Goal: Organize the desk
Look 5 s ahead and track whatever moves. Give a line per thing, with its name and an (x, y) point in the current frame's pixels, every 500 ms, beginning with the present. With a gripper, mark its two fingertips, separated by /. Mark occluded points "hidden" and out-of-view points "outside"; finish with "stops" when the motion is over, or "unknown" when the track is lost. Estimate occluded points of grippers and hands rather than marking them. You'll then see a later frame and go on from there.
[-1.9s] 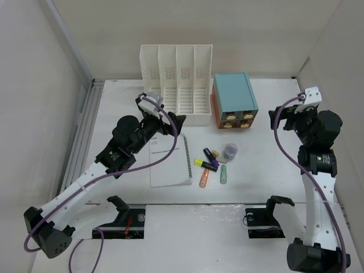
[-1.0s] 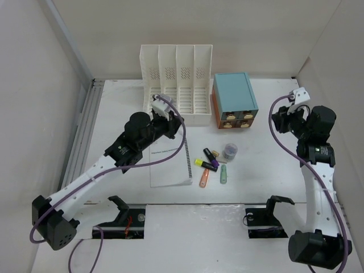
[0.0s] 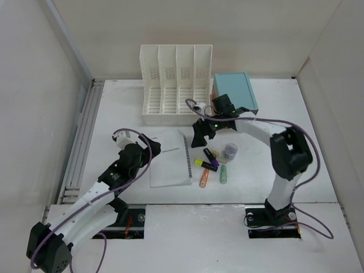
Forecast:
white spiral-bound booklet: (170, 160) (170, 160) (168, 164) (172, 161) (178, 156) (174, 122) (160, 82) (160, 71) (169, 70) (175, 69) (161, 62)
robot's left gripper: (144, 153)/(158, 143) (147, 162)/(156, 155) (146, 163)/(159, 153) (150, 162)/(163, 153) (169, 157)/(170, 156) (169, 133)/(170, 133) (160, 74)/(162, 73) (163, 81)/(165, 81) (171, 81)/(173, 81) (170, 78)/(172, 78) (158, 72)/(159, 72)
robot's right gripper: (191, 147)/(198, 137) (180, 151)/(188, 144) (177, 156)/(178, 156) (188, 140)/(188, 140) (186, 148)/(186, 148) (190, 135)/(193, 124) (239, 101)/(255, 86) (243, 104)/(258, 90) stops

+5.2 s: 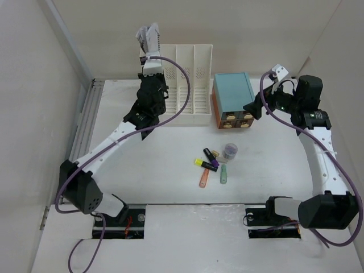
white spiral-bound booklet: (150, 56) (165, 60) (164, 66) (167, 77) (167, 78) (167, 80) (168, 84) (168, 86) stops
robot's left gripper: (154, 70)/(155, 70) (167, 73)/(169, 73) (163, 77)/(164, 77) (165, 87)/(166, 87) (165, 87)/(167, 87) (166, 88)/(168, 88) (162, 94)/(177, 95) (162, 60)/(174, 60) (161, 64)/(179, 64) (167, 35)/(168, 35) (165, 120)/(182, 123)
robot's right gripper: (244, 106)/(258, 93) (243, 108)/(257, 95) (243, 108)/(256, 96) (242, 109)/(255, 97) (240, 113)/(252, 101) (239, 115)/(250, 103) (239, 116)/(249, 105) (239, 117)/(250, 105) (239, 117)/(249, 105) (243, 114)/(254, 104) (248, 118)/(261, 112)

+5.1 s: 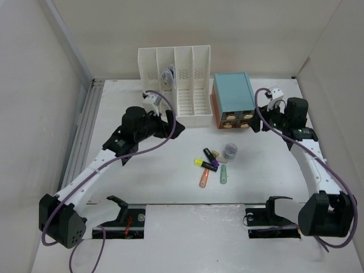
clear drawer with gold handle: (247, 114) (247, 114) (247, 114) (248, 116) (250, 120) (251, 123) stops
robot's left gripper: (167, 123)/(184, 126) (173, 122)/(187, 127) (173, 122)/(187, 127) (173, 122)/(187, 128) stops
robot's right gripper: (247, 121)/(258, 116) (241, 124)/(250, 125) (242, 115)/(250, 117) (244, 120)/(250, 121) (243, 135)/(255, 135) (240, 140)/(251, 137) (219, 145)/(223, 132) (227, 151)/(229, 135) (227, 151)/(229, 134) (231, 160)/(231, 143) (231, 165)/(231, 150)

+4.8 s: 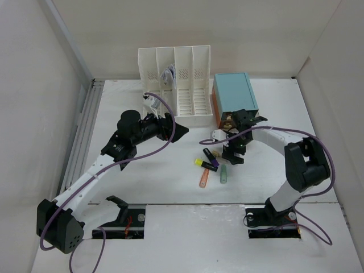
clear jar of paper clips: (231, 153) (236, 158) (236, 158) (240, 142) (246, 125) (249, 120) (249, 121) hidden hidden hidden hidden
clear drawer with gold handle: (251, 123) (251, 123) (251, 123) (251, 123) (251, 123) (251, 123) (251, 123) (251, 123) (250, 121) (247, 114) (247, 114)
robot's left gripper: (176, 123)/(188, 129) (176, 123)/(188, 129) (176, 123)/(188, 129) (176, 124)/(188, 129) (176, 124)/(188, 129) (176, 124)/(189, 130) (176, 124)/(189, 130) (176, 124)/(189, 130) (177, 124)/(189, 130) (179, 125)/(190, 130) (207, 135)/(208, 135)
robot's right gripper: (232, 164)/(232, 149) (231, 165)/(230, 153) (234, 162)/(234, 152) (226, 123)/(231, 112) (243, 111)/(255, 106) (246, 115)/(258, 112) (250, 110)/(250, 110) (249, 133)/(249, 133) (251, 134)/(251, 134) (252, 120)/(252, 120) (250, 114)/(265, 97)

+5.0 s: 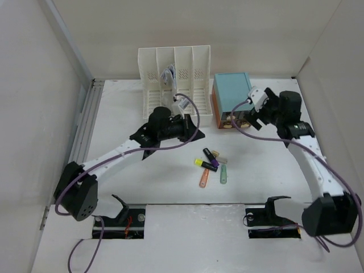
clear drawer with gold handle: (230, 115) (230, 115) (230, 115) (230, 115) (231, 116) (231, 117) (231, 117) (231, 117) (231, 117) (231, 118) (233, 124)
robot's left gripper: (204, 135)/(205, 135) (214, 141)/(228, 136) (223, 123)/(234, 116) (229, 120)/(234, 117) (231, 122)/(234, 120) (231, 139)/(235, 137) (225, 122)/(232, 116) (226, 121)/(234, 115) (229, 121)/(234, 116) (230, 121)/(234, 118) (234, 139)/(239, 135)
robot's right gripper: (250, 116)/(263, 100) (253, 93)/(255, 92) (251, 98)/(253, 97) (250, 100)/(252, 99) stops

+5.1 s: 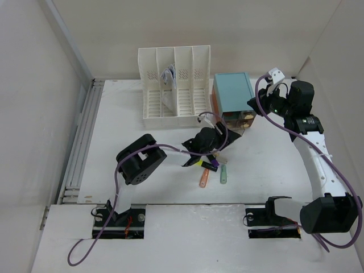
purple and black highlighter: (211, 158) (211, 158) (211, 158) (211, 158) (211, 158) (211, 158) (212, 158) (209, 153) (234, 103) (234, 114) (236, 120)
robot's left gripper: (233, 140)/(239, 135) (231, 141)/(241, 136) (183, 128)/(198, 130) (106, 138)/(122, 130) (110, 139)/(128, 132) (109, 139)/(127, 132) (107, 139)/(125, 133) stops
robot's right gripper: (248, 101)/(250, 100) (247, 101)/(250, 100) (230, 136)/(234, 119) (205, 151)/(208, 145) (203, 152)/(208, 147) (204, 155)/(209, 149) (204, 156)/(208, 152) (201, 152)/(204, 149) (223, 95)/(228, 92) (226, 106)/(230, 103) (227, 114)/(231, 111)

